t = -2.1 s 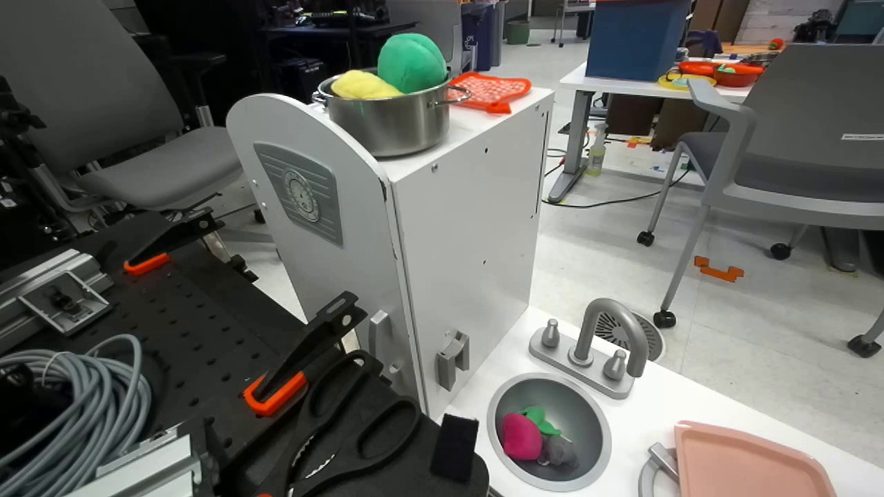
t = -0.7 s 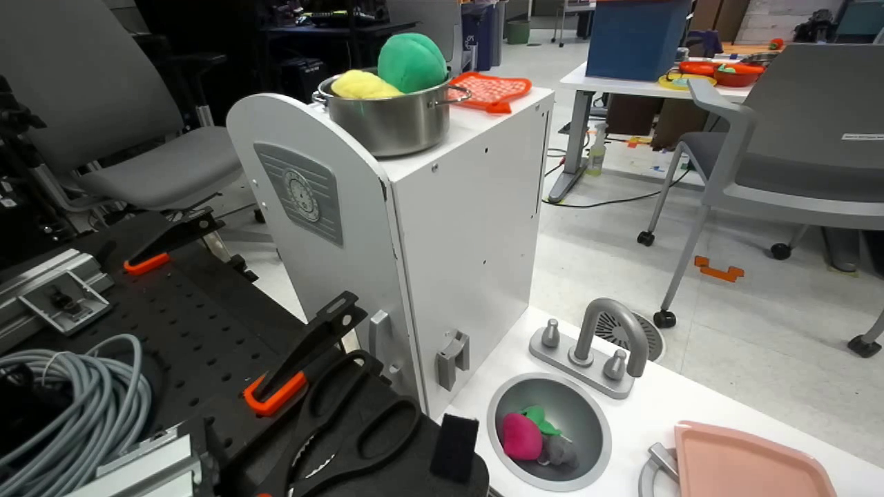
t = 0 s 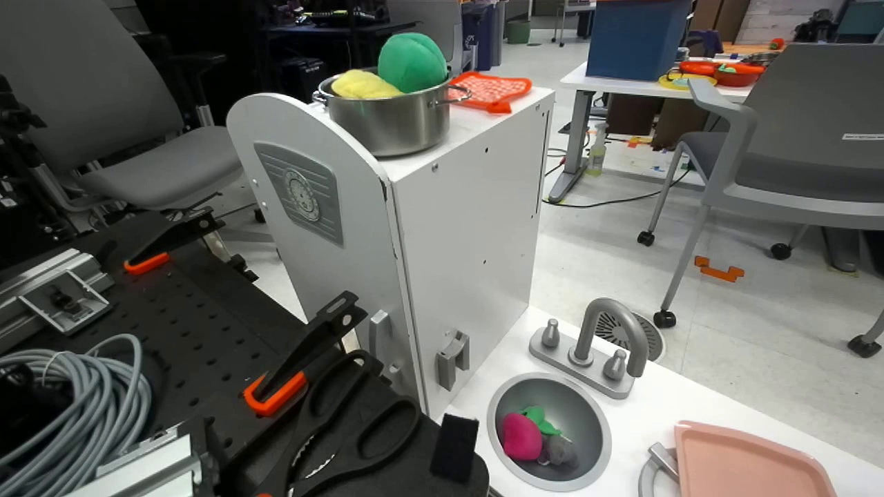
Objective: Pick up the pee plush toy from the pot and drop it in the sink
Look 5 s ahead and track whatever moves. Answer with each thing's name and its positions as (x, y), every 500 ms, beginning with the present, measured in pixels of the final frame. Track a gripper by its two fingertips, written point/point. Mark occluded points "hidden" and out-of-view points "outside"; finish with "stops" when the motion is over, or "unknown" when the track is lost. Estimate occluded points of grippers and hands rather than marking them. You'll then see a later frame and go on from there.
black robot gripper: outside outside (416, 26)/(362, 22) (411, 39)/(367, 33) (404, 56)/(374, 48) (398, 72)/(380, 62) (405, 68)/(384, 60) (438, 34)/(380, 31) (456, 18)/(385, 16) (443, 45)/(376, 38) (443, 53)/(378, 45)

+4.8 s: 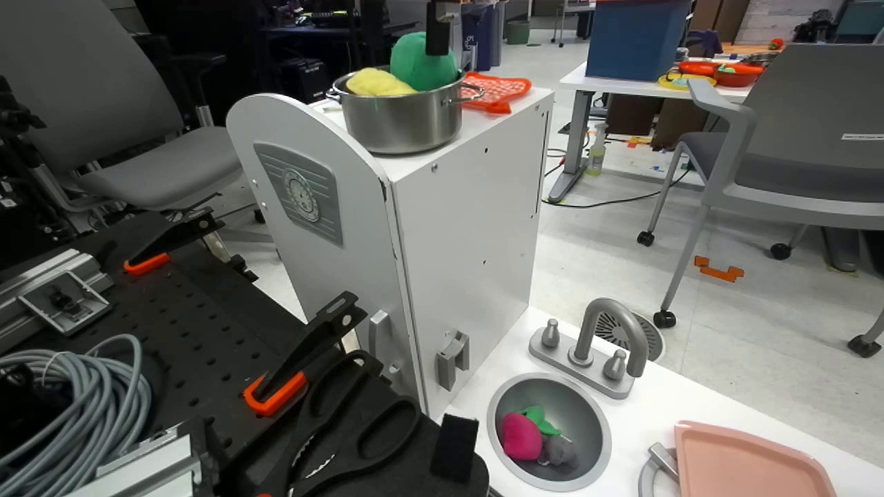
green pea plush toy: (423, 65) (423, 65) (419, 65) (412, 65) (406, 64) (407, 45) (410, 18) (421, 6) (480, 34) (526, 50) (554, 31)
black robot gripper: (437, 55)/(373, 47) (453, 51)/(386, 42) (449, 55)/(392, 46) (426, 67)/(392, 56) (410, 72)/(392, 60) (411, 45)/(394, 34) (413, 19)/(396, 10) outside outside (526, 40)/(500, 26) (544, 32)/(518, 19)

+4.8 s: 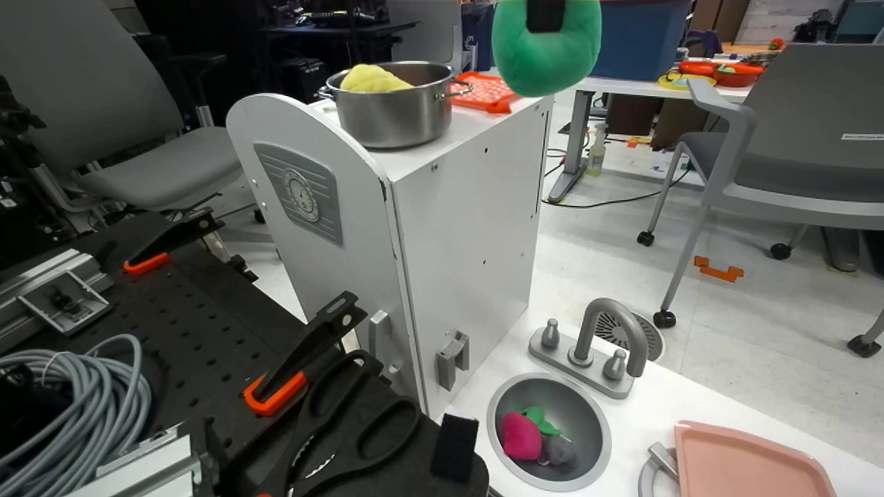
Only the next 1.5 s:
green pea plush toy: (546, 41) (566, 15) (563, 234) (557, 411)

